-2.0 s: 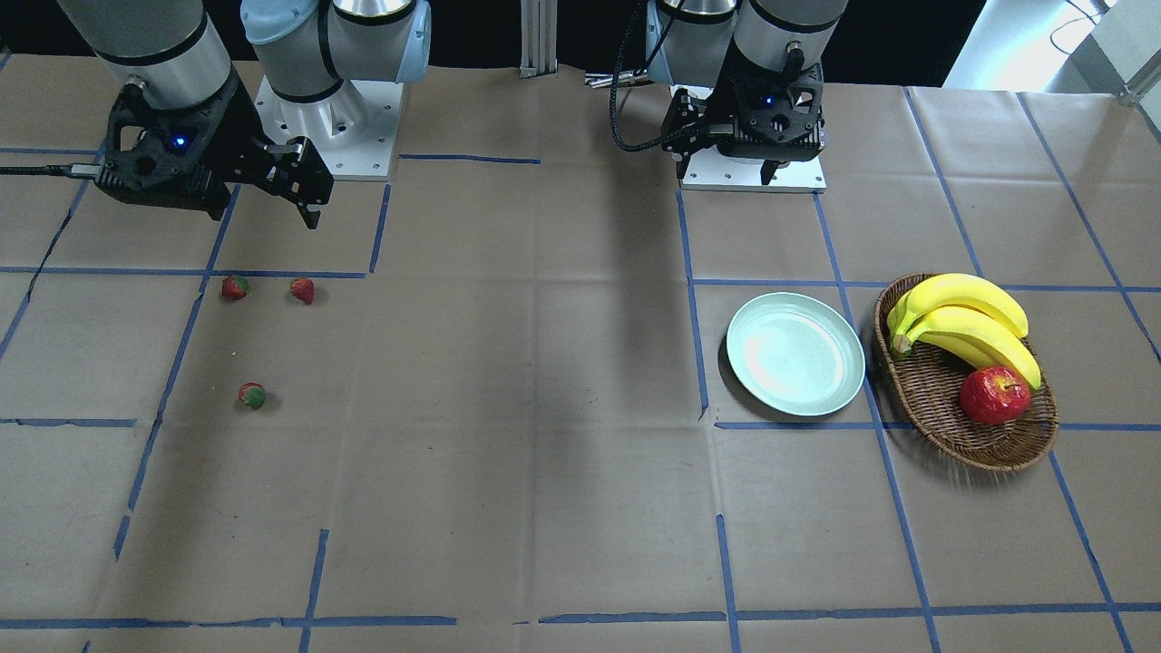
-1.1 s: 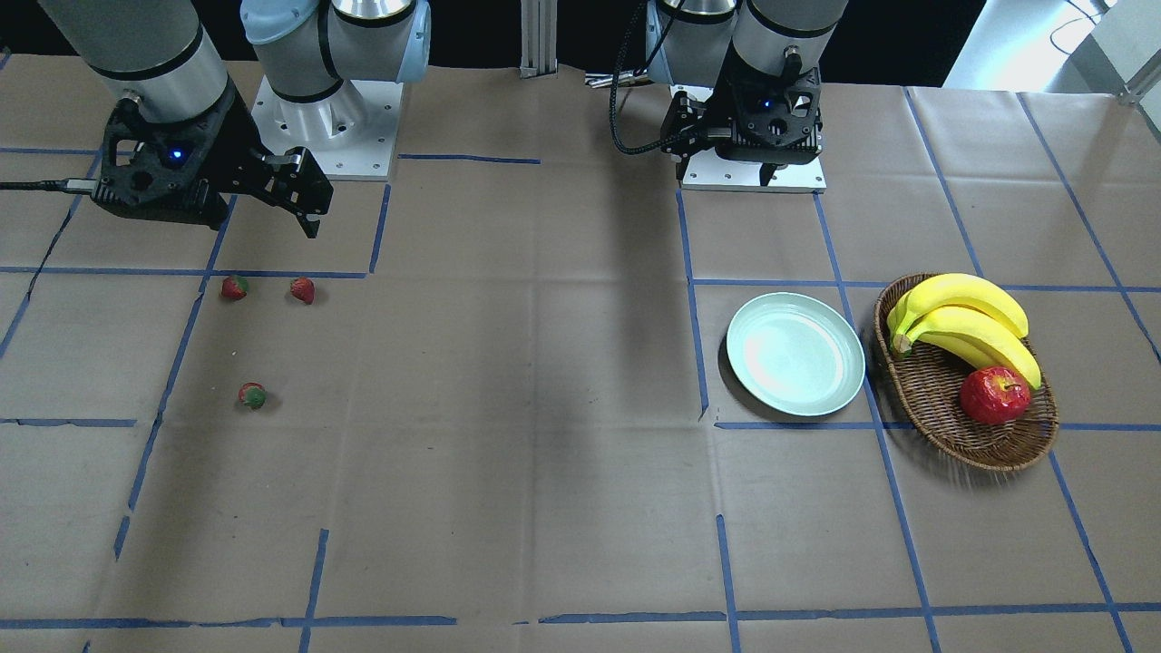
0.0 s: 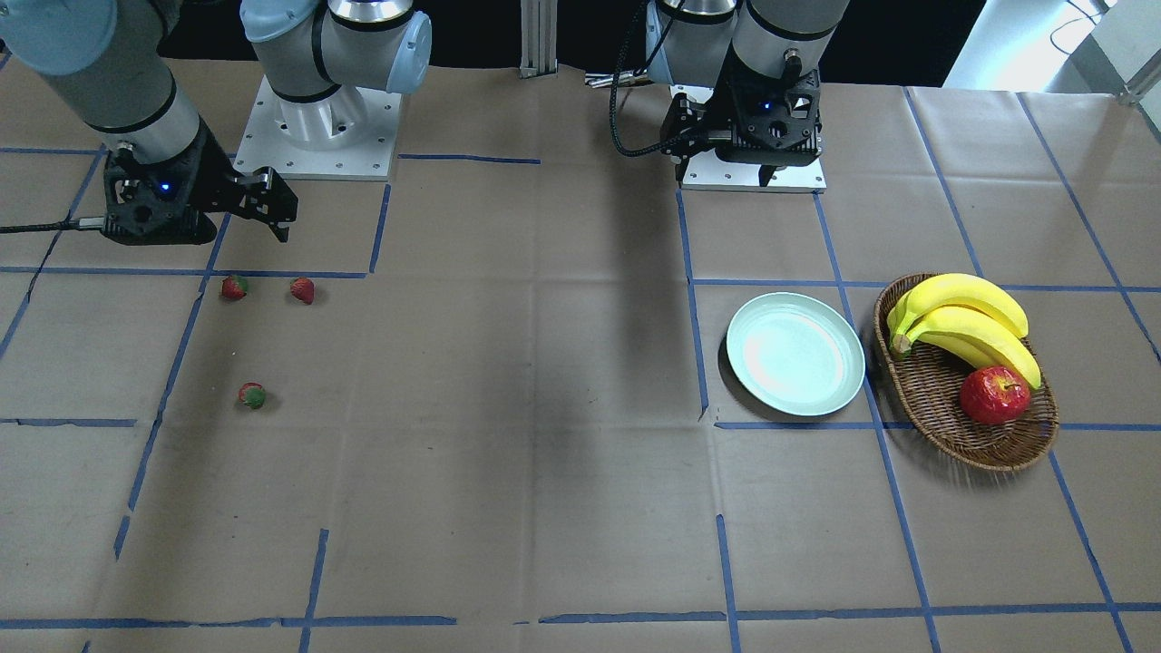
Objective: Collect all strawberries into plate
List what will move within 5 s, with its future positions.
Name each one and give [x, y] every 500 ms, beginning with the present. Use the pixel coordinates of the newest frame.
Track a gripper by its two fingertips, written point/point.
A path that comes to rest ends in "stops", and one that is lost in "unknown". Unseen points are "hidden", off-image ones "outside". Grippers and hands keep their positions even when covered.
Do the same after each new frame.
red strawberry: [301, 290] [301, 290] [301, 290] [301, 291] [300, 294] [300, 296] [345, 312] [424, 337] [496, 366] [540, 400] [538, 409]
robot's right gripper: [285, 238]/[206, 240] [321, 271]/[254, 277] [336, 288]/[274, 295] [338, 293]/[280, 299] [330, 291]/[286, 295] [318, 293]/[297, 294] [304, 305]/[281, 305] [391, 332]/[368, 331] [524, 376]/[502, 374] [552, 403]/[530, 400] [558, 406]/[509, 400]

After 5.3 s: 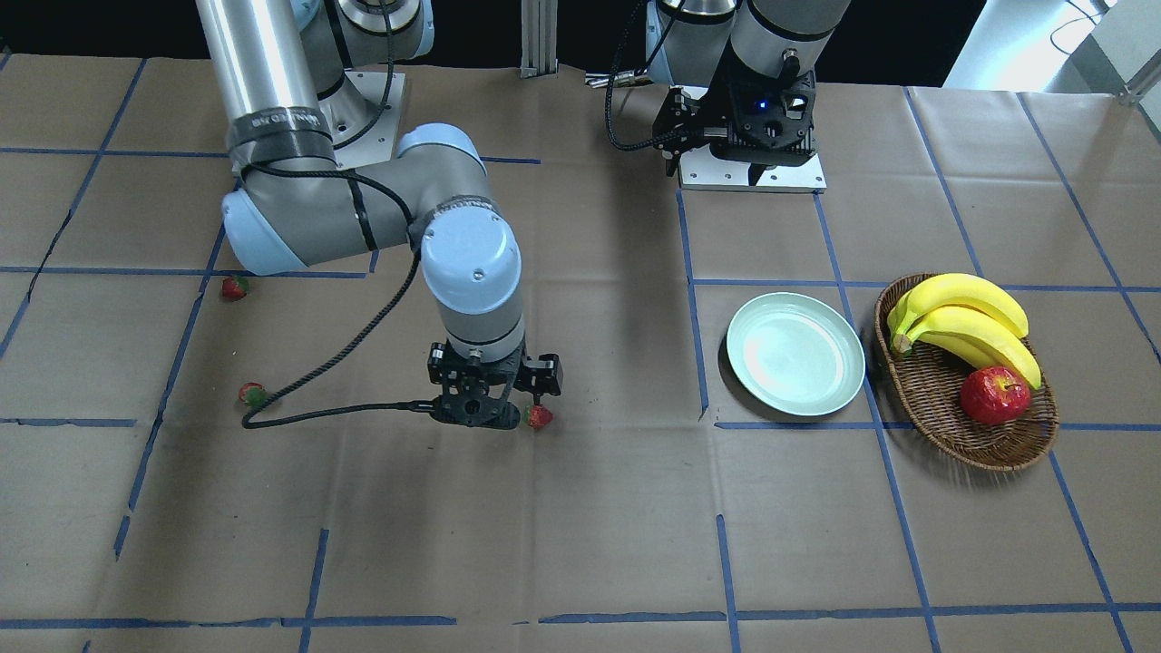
red strawberry with green top: [252, 395] [252, 395] [252, 395] [252, 395] [252, 395] [252, 395] [252, 395] [251, 397] [249, 399] [222, 388] [245, 382]
robot's left gripper: [746, 181]/[671, 172] [746, 181]/[671, 172] [746, 180]/[671, 172] [738, 202]/[664, 194] [674, 283]/[606, 270] [615, 375]/[549, 365] [582, 426]/[519, 421] [568, 425]/[509, 421] [565, 421]/[511, 418] [551, 420]/[522, 418] [576, 400]/[548, 395]
robot's right gripper: [532, 397]/[465, 389] [403, 361]/[329, 358] [264, 353]/[190, 352] [256, 385]/[187, 385] [278, 392]/[210, 394] [285, 395]/[222, 398] [285, 393]/[226, 396] [277, 396]/[236, 398] [262, 400]/[238, 401] [237, 389]/[211, 390] [236, 387]/[209, 388]

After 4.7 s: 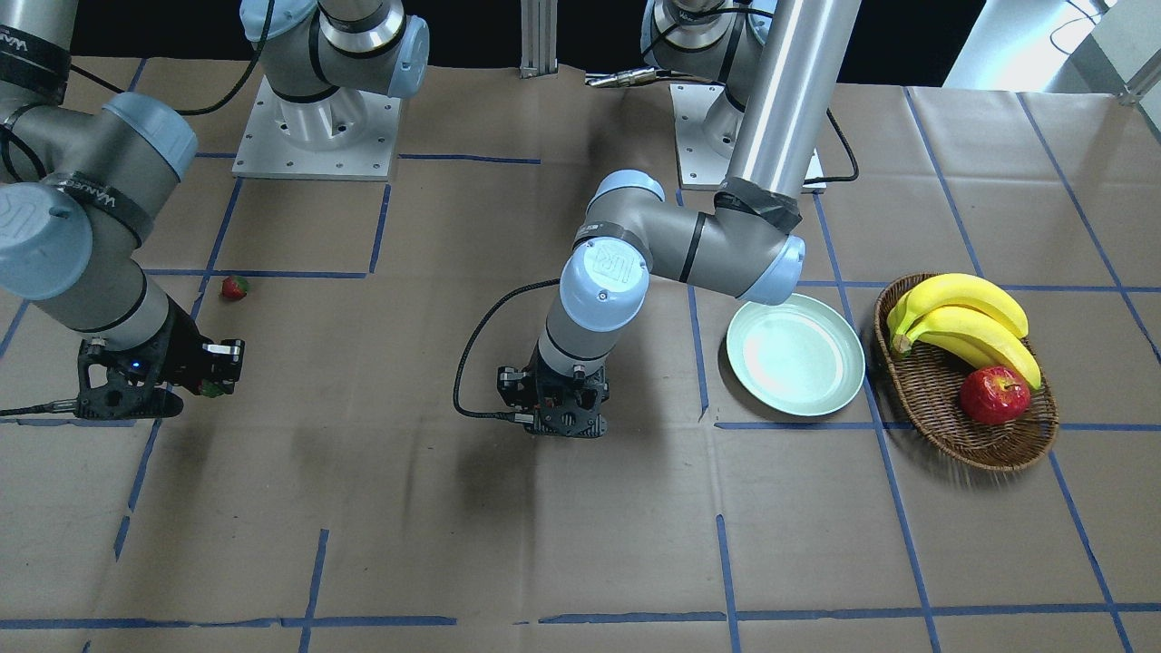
red strawberry: hidden [673, 354] [723, 345] [778, 343] [788, 361] [790, 379] [793, 397] stops
red strawberry with green top: [210, 383] [270, 381] [376, 378] [455, 375] hidden hidden [535, 415] [535, 415] [535, 415] [535, 415] hidden
robot's left gripper: [553, 416]/[524, 413] [620, 384]/[591, 378] [736, 346]/[709, 338] [792, 347]/[767, 337] [810, 359]/[765, 342] [812, 362]/[753, 342] [773, 364]/[712, 349] [674, 387]/[611, 381] [584, 414]/[520, 420] [565, 412]/[505, 423] [566, 412]/[510, 424]
robot's right gripper: [231, 387]/[205, 388] [262, 387]/[235, 388] [386, 379]/[361, 379] [511, 396]/[487, 394] [555, 411]/[533, 408] [562, 417]/[517, 411] [507, 392]/[435, 383] [344, 324]/[266, 322] [241, 276]/[168, 276] [255, 282]/[189, 282] [264, 296]/[203, 295]

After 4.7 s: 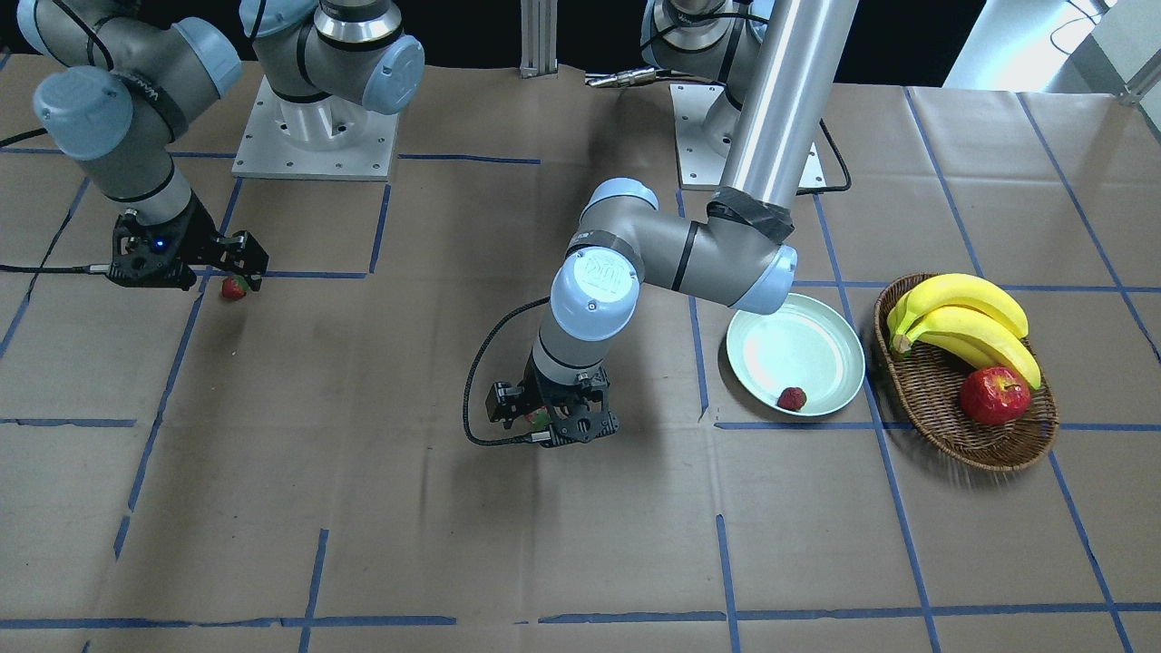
red strawberry with green top: [535, 415] hidden hidden hidden hidden [795, 361] [785, 360] [773, 359] [762, 357] stops
red strawberry: [234, 287] [234, 287] [234, 287] [234, 296] [233, 308] [232, 321] [325, 348] [433, 378] [541, 408] [536, 409] hidden
robot's left gripper: [566, 412]/[507, 424] [558, 415]/[517, 424] [561, 417]/[540, 421] [690, 386]/[667, 383] [790, 345]/[768, 339] [813, 341]/[779, 331] [820, 347]/[762, 329] [801, 357]/[743, 340] [785, 363]/[727, 349] [741, 361]/[682, 349] [653, 372]/[593, 356]
robot's right gripper: [257, 288]/[193, 287] [267, 298]/[208, 297] [259, 297]/[216, 295] [253, 293]/[228, 292] [239, 297]/[217, 296] [240, 322]/[215, 320] [370, 367]/[344, 366] [524, 397]/[500, 396] [551, 408]/[527, 406] [551, 400]/[487, 394] [417, 352]/[339, 346]

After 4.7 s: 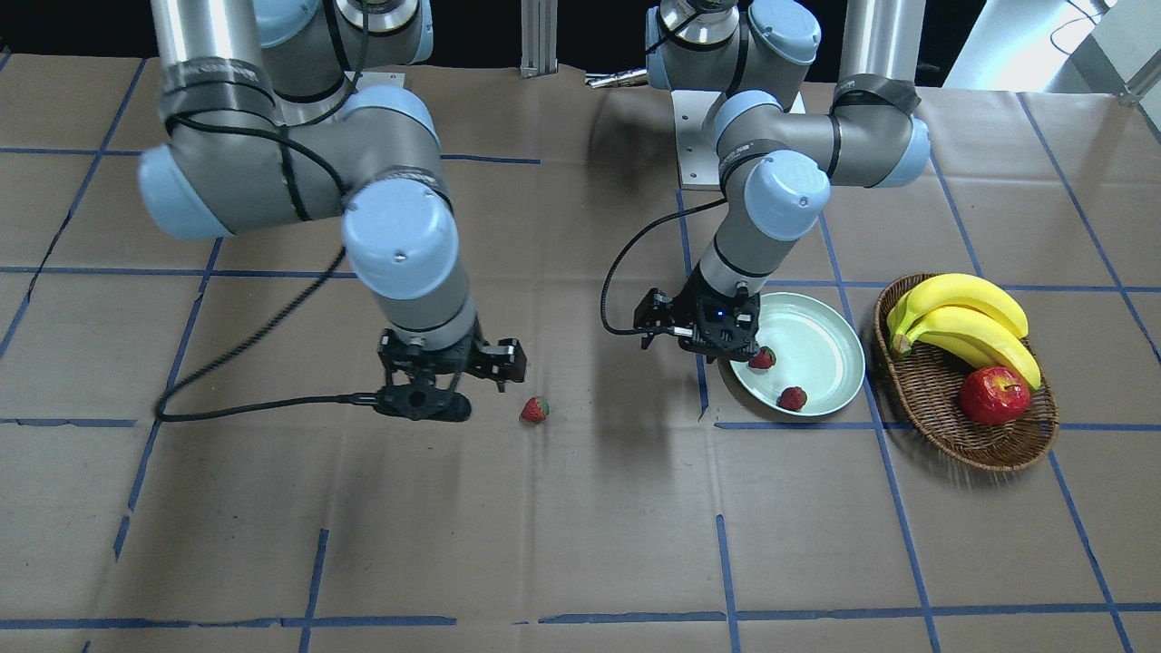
red strawberry: [533, 410] hidden hidden hidden hidden [644, 379] [737, 336] [773, 331] [797, 327] [791, 321] [785, 315]
robot's left gripper: [707, 360]/[647, 347] [606, 394]/[545, 375] [554, 417]/[498, 393] [556, 419]/[509, 398] [547, 416]/[526, 407] [631, 394]/[610, 385] [750, 342]/[729, 333] [795, 327]/[775, 318] [829, 333]/[790, 316] [822, 323]/[759, 304] [768, 267]/[698, 253]
robot's right gripper: [505, 385]/[434, 378] [365, 320]/[284, 314] [336, 250]/[249, 246] [327, 218]/[240, 217] [312, 222]/[222, 217] stops

